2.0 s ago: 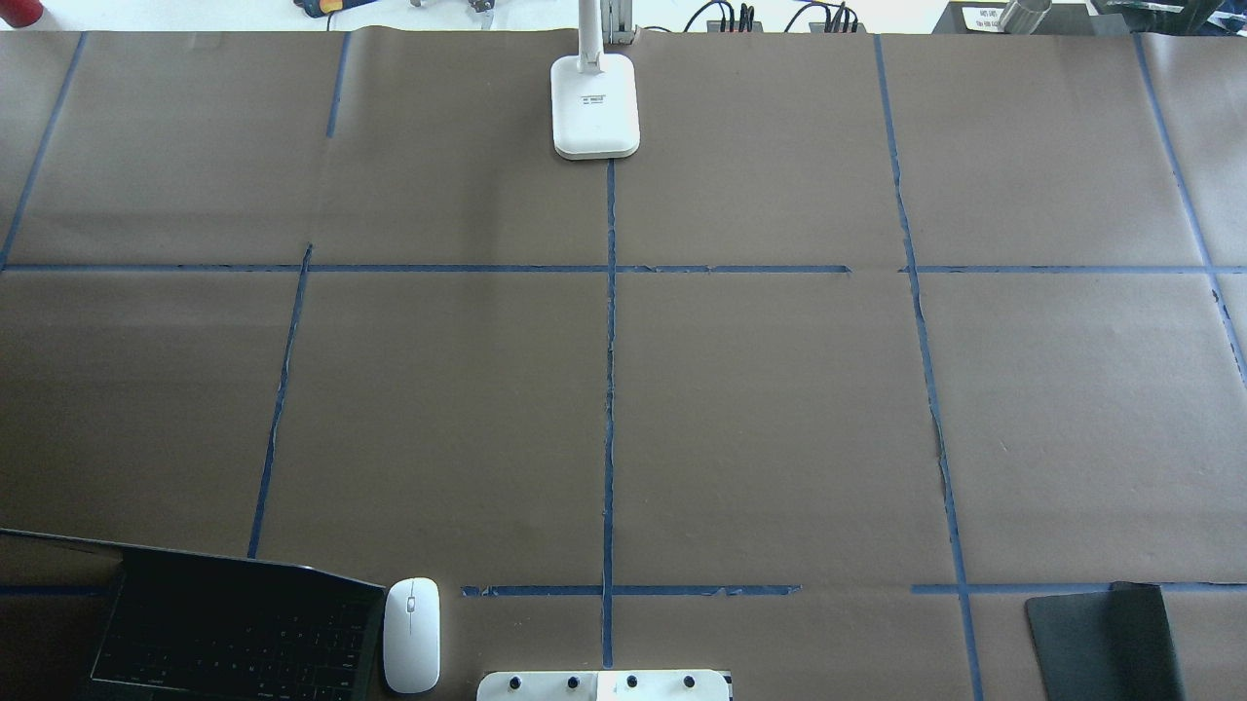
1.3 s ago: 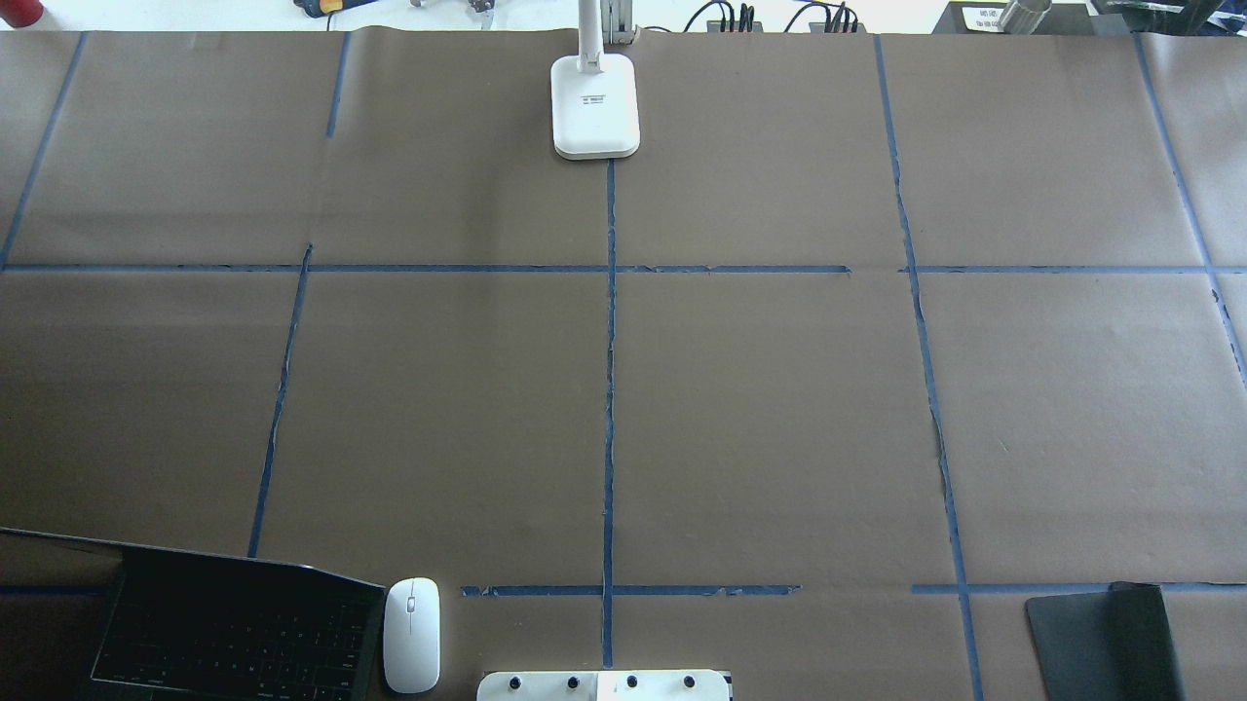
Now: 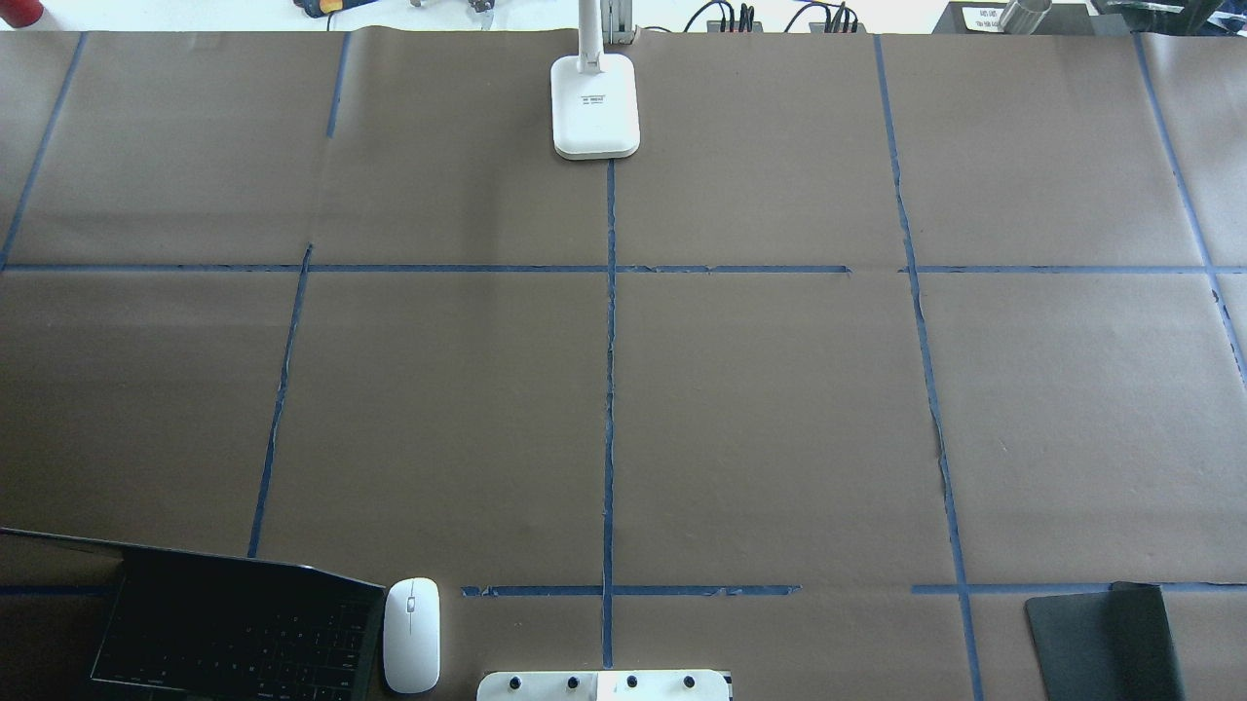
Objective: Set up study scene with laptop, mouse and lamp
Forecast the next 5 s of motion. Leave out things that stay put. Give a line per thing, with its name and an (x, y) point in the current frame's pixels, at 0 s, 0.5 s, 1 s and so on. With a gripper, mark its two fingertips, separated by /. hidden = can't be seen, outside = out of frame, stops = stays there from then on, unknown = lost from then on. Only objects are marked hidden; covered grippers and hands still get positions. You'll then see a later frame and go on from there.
open gray laptop: (214, 639) (214, 639) (214, 639) (214, 639) (214, 638) (220, 610) (214, 580) (223, 533) (267, 451) (311, 372) (373, 289)
robot's left gripper: outside (78, 349)/(79, 434) (161, 451)/(135, 549) (172, 484)/(139, 582) (181, 503)/(154, 586) (169, 517)/(164, 532) (130, 459)/(129, 464) (137, 415)/(135, 420) (199, 329)/(197, 334) (276, 228)/(276, 232) (356, 148)/(356, 152)

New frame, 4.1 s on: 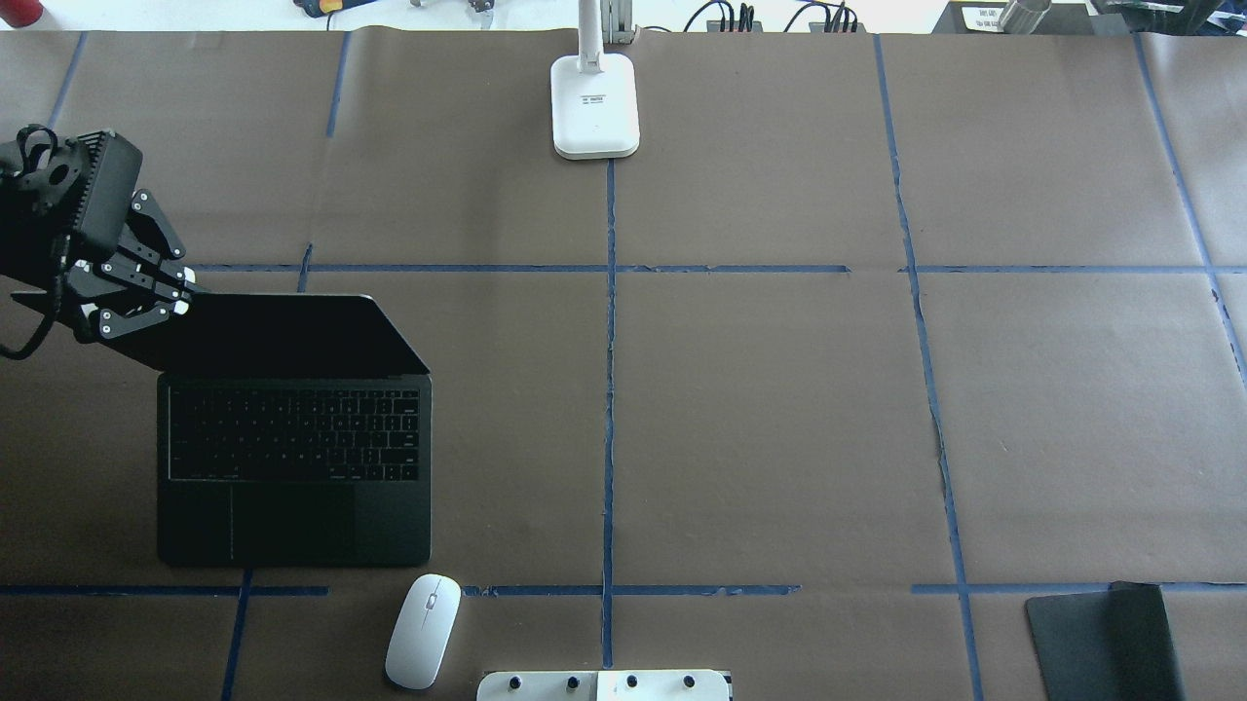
open gray laptop: (281, 426) (323, 349) (402, 261) (478, 218) (529, 204) (542, 201) stops
robot's left gripper: (218, 299)/(217, 304) (302, 200)/(302, 205) (378, 130)/(378, 134) (453, 92)/(453, 96) (520, 90)/(520, 94) (533, 79)/(535, 94) (523, 77)/(526, 104) (456, 118)/(459, 154) (377, 137)/(378, 184) (261, 155)/(261, 209) (137, 175)/(146, 253)

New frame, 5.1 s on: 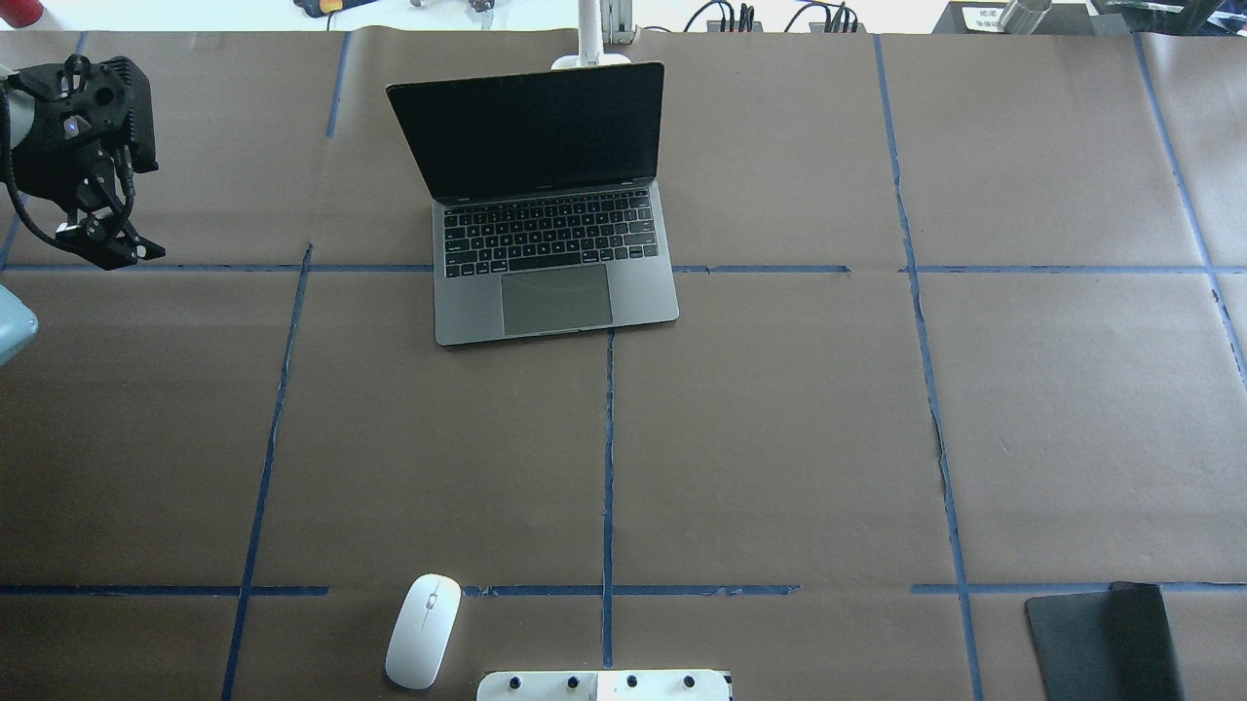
robot's left gripper: (99, 181)/(112, 259) outside outside outside outside outside outside outside outside outside outside
robot's right gripper: outside outside outside outside outside (1172, 539)/(1239, 538) (1142, 582)/(1209, 582) (1143, 609)/(1198, 608) (1174, 614)/(1177, 614) (1160, 612)/(1169, 612) (1143, 613)/(1180, 613)

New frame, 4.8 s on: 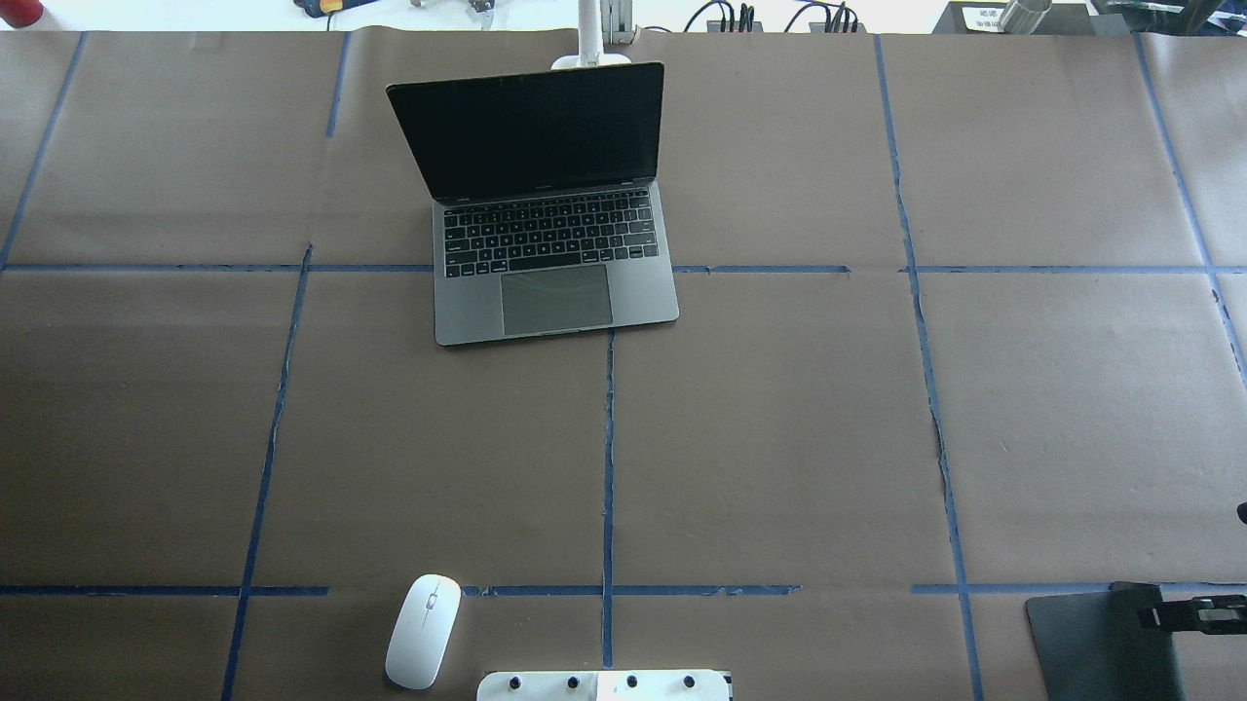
dark mouse pad: (1107, 654) (1107, 654) (1107, 653) (1088, 627) (1039, 570) (951, 474) (852, 382) (769, 303) (724, 253) (733, 244) (744, 241)
robot's right gripper: (1144, 612)/(1177, 612) (1142, 614)/(1177, 614) (1144, 612)/(1162, 612) (1143, 592)/(1144, 592) (1089, 519)/(1090, 519) (994, 420)/(995, 421) (876, 310)/(877, 311) (797, 235)/(798, 236) (763, 205)/(764, 206) (792, 213)/(793, 213) (812, 210)/(849, 219)

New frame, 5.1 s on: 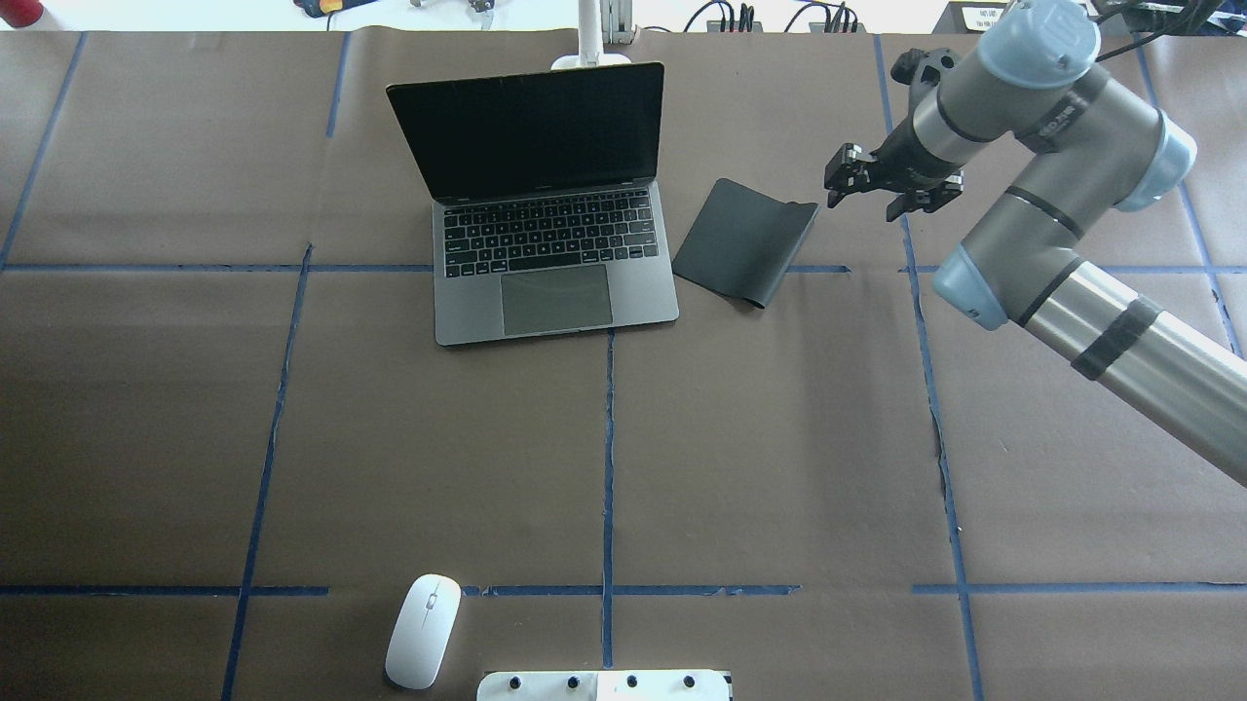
robot's left gripper: outside outside (48, 310)/(109, 354) (148, 355)/(215, 387) (233, 436)/(303, 464) (310, 523)/(382, 549) (348, 601)/(424, 625) (366, 635)/(441, 661) (376, 637)/(450, 663) (394, 635)/(466, 660) (408, 630)/(457, 646)
robot's right gripper: (831, 205)/(879, 216) (949, 222)/(1012, 227) (1122, 290)/(1185, 280) outside outside outside stops

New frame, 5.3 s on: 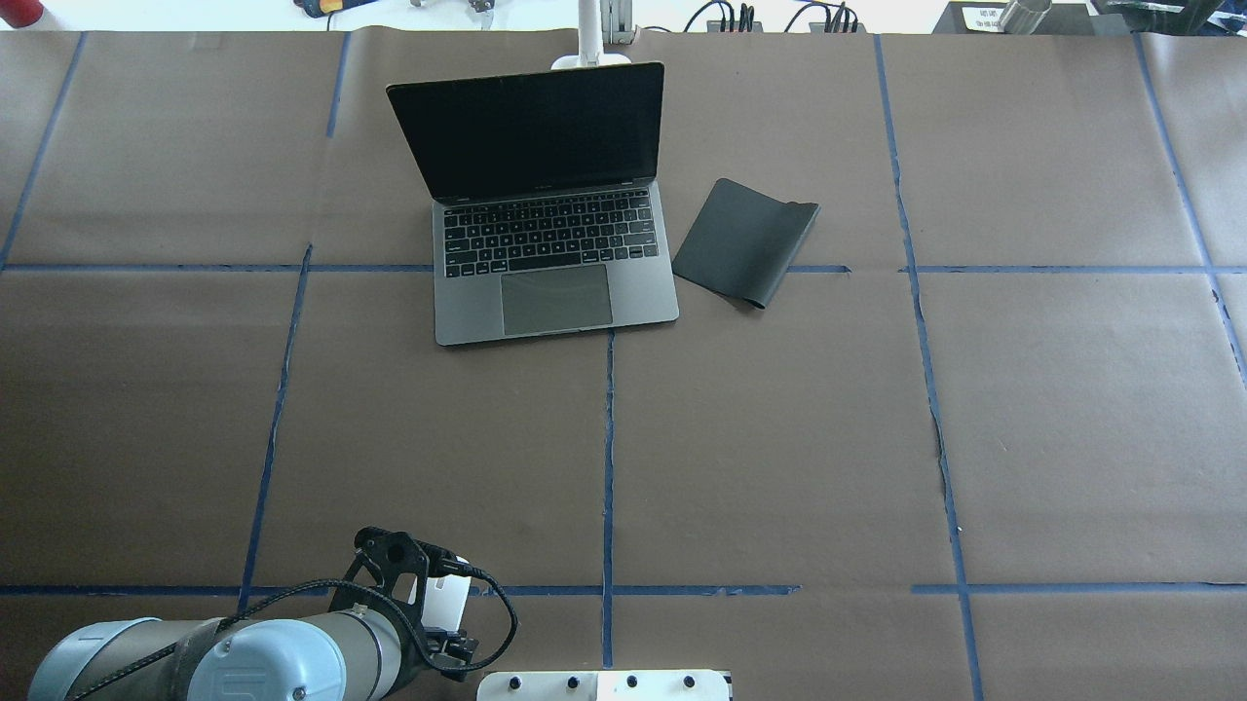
white mouse: (438, 613) (497, 522) (556, 431) (642, 350) (714, 297) (748, 275) hidden hidden hidden hidden (750, 267)
robot's left gripper: (409, 616)/(458, 632) (423, 546)/(473, 563) (504, 450)/(555, 462) (611, 361)/(660, 368) (701, 298)/(747, 300) (729, 277)/(773, 273) (738, 271)/(795, 264) (757, 283)/(828, 277) (762, 295)/(836, 293) (694, 313)/(769, 328) (549, 339)/(621, 370)

